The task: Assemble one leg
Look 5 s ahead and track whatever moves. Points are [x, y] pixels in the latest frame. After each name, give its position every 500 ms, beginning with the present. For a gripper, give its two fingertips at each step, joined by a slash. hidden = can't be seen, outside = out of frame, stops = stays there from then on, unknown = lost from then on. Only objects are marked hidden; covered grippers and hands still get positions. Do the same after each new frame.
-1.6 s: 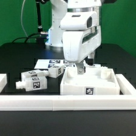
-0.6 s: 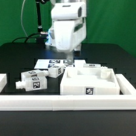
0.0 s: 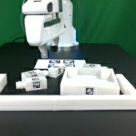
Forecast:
gripper: [46, 57]/[53, 52] [38, 58]/[53, 54] [35, 59]/[55, 56] [36, 60]/[56, 59] [40, 64]/[58, 64] [41, 64]/[58, 65] [41, 62]/[57, 63] [40, 61]/[57, 61] [44, 65]/[61, 65] [47, 67]/[64, 67] [51, 68]/[60, 67]

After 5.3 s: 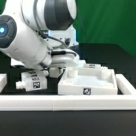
white table leg with tags: [57, 71] [58, 56] [59, 57] [64, 51] [68, 49] [71, 50] [77, 52] [96, 57] [110, 62] [111, 66] [107, 69]
gripper: [52, 68]/[59, 67] [52, 55]/[60, 54] [56, 54]/[63, 52] [57, 50]/[66, 48] [59, 45]/[68, 43] [64, 45]/[73, 44] [73, 46]/[83, 46] [84, 50]/[94, 50] [106, 57]/[116, 56] [105, 59]/[115, 59] [101, 63]/[111, 62]

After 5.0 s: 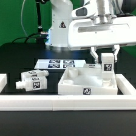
white table leg with tags: [107, 69] [109, 69] [108, 68] [108, 69] [108, 73] stops
gripper: [101, 63]/[111, 62] [103, 64]/[113, 63] [102, 61]/[112, 60] [102, 63]/[112, 63] [102, 68]/[112, 67] [99, 69]/[115, 68] [99, 57]/[121, 53] [101, 57]/[123, 53] [100, 56]/[123, 55] [95, 62]/[118, 61] [94, 66]/[117, 65]

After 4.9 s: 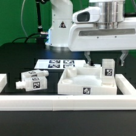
white table leg with tags: [108, 74] [108, 74] [111, 74] [114, 74] [117, 75] stops
white square tabletop: [88, 81] [88, 81] [90, 82] [92, 83] [93, 83] stops
gripper: [93, 66]/[117, 65] [98, 64]/[113, 64] [101, 64]/[111, 63] [109, 64]/[119, 64] [115, 64]/[123, 65] [114, 64]/[124, 66] [109, 64]/[130, 66] [104, 67]/[129, 67] [107, 67]/[128, 65] [113, 66]/[122, 65] [111, 66]/[122, 66]

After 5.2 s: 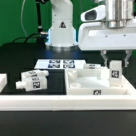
gripper: [111, 66]/[122, 66] [112, 66]/[120, 67] [106, 66]/[126, 68] [104, 67]/[129, 67] [107, 69]/[130, 67] [108, 69]/[128, 67] [114, 68]/[123, 67] [112, 68]/[123, 68] [113, 68]/[122, 69] [109, 68]/[125, 70] [104, 68]/[129, 69]

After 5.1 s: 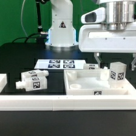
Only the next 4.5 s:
gripper: [104, 68]/[129, 69] [106, 69]/[129, 68] [109, 69]/[125, 68] [112, 69]/[122, 69] [113, 69]/[123, 69] [114, 68]/[122, 70] [113, 68]/[123, 70] [105, 68]/[129, 69] [104, 68]/[129, 68] [106, 68]/[126, 67]

